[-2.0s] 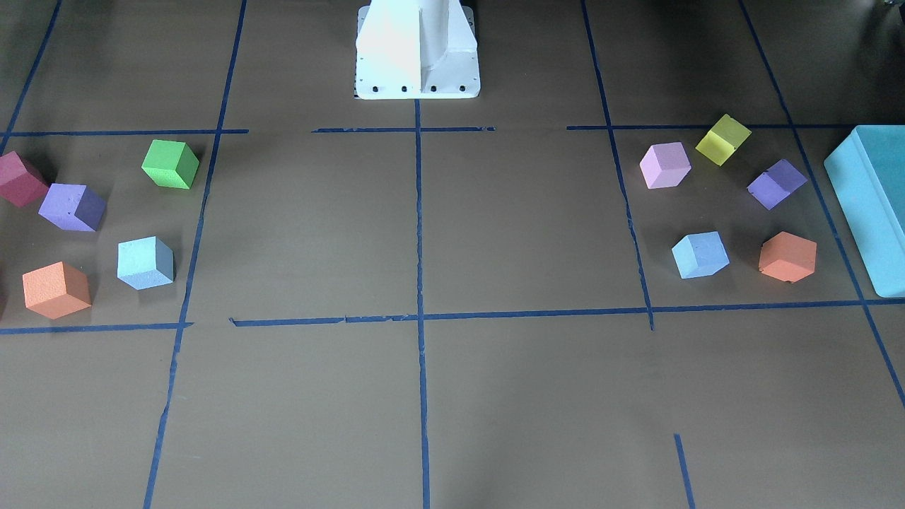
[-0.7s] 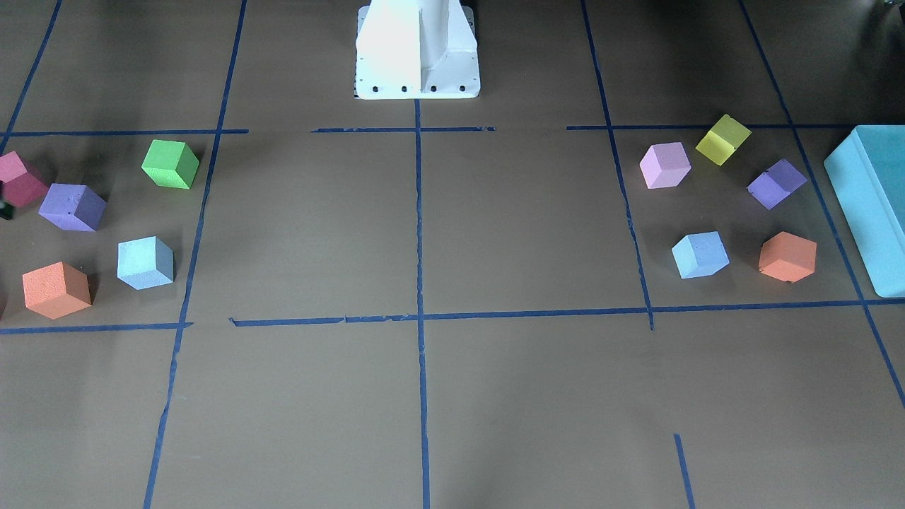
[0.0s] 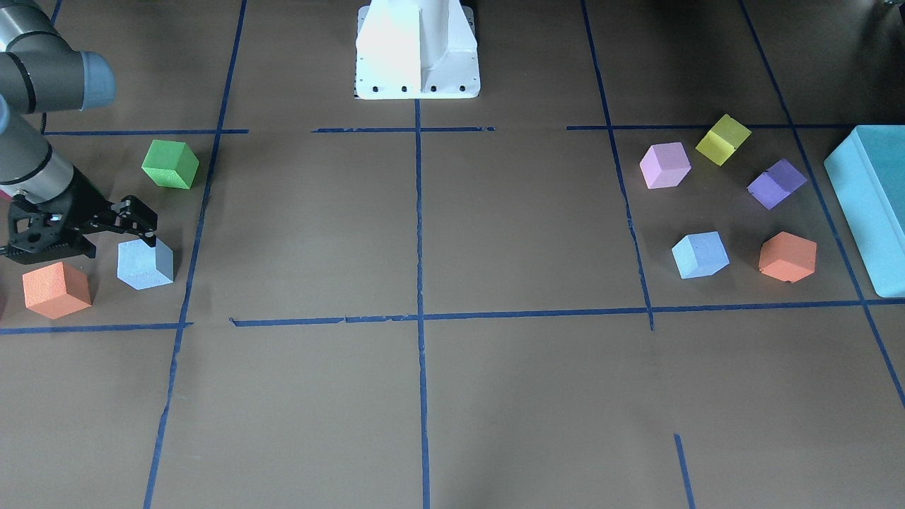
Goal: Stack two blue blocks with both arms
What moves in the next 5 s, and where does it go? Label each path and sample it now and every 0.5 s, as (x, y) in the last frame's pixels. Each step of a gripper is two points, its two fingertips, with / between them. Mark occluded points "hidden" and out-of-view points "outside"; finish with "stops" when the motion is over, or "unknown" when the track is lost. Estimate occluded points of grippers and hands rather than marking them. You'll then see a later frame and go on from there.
light blue block: (146, 263) (146, 263) (160, 264) (204, 269) (281, 269) (391, 264) (407, 261) (424, 259) stops
robot's right gripper: (153, 244)/(97, 254) (164, 249)/(111, 260) (172, 258)/(123, 267) (191, 267)/(158, 274) (304, 265)/(271, 267) (420, 264)/(388, 261) (439, 261)/(408, 259) (453, 257)/(403, 255) (444, 253)/(388, 251) (299, 267)/(235, 273) (60, 250)/outside

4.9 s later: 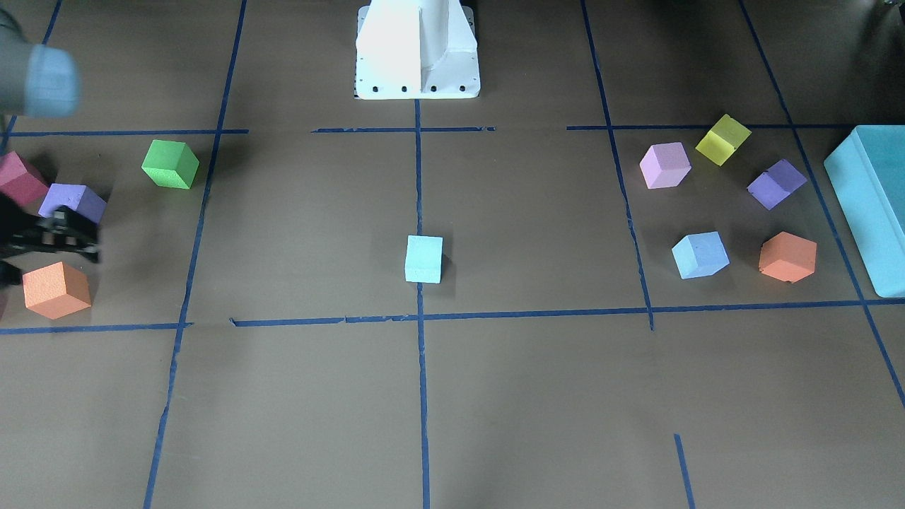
light blue block: (700, 255) (700, 255) (700, 255) (700, 255) (700, 255) (699, 255) (690, 256) (628, 260) (541, 256) (445, 244) (419, 239)
robot's left gripper: outside outside (860, 208)/(808, 195) (762, 232)/(713, 233) (734, 245)/(688, 248) (721, 248)/(675, 251) (706, 256)/(675, 257) (670, 264)/(642, 264) (548, 250)/(518, 247) (448, 244)/(418, 240) (433, 240)/(404, 235)
robot's right gripper: (98, 258)/(28, 277) outside outside stops

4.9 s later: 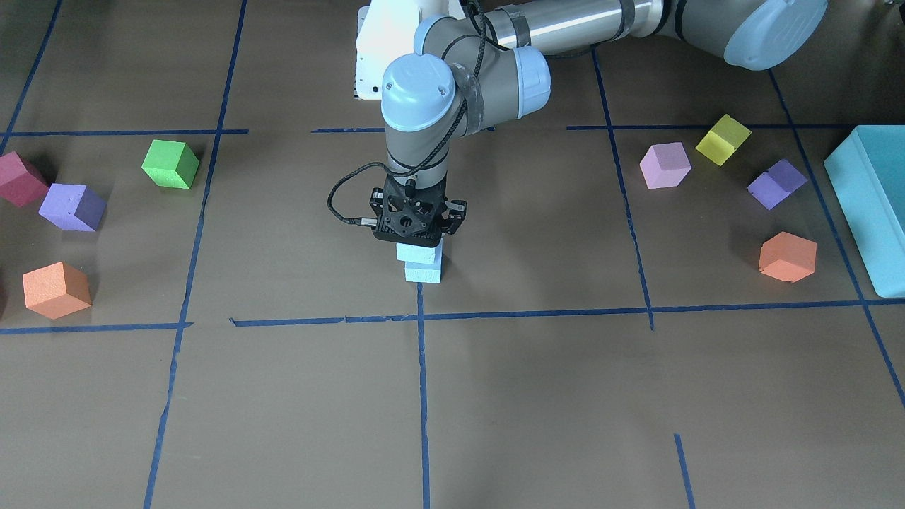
robot's left gripper: (432, 240)/(403, 235) (435, 242)/(406, 238) (437, 244)/(408, 240) (442, 245)/(404, 239) (476, 240)/(420, 233) (621, 231)/(564, 216) (815, 208)/(755, 187) outside/(899, 156) outside stops

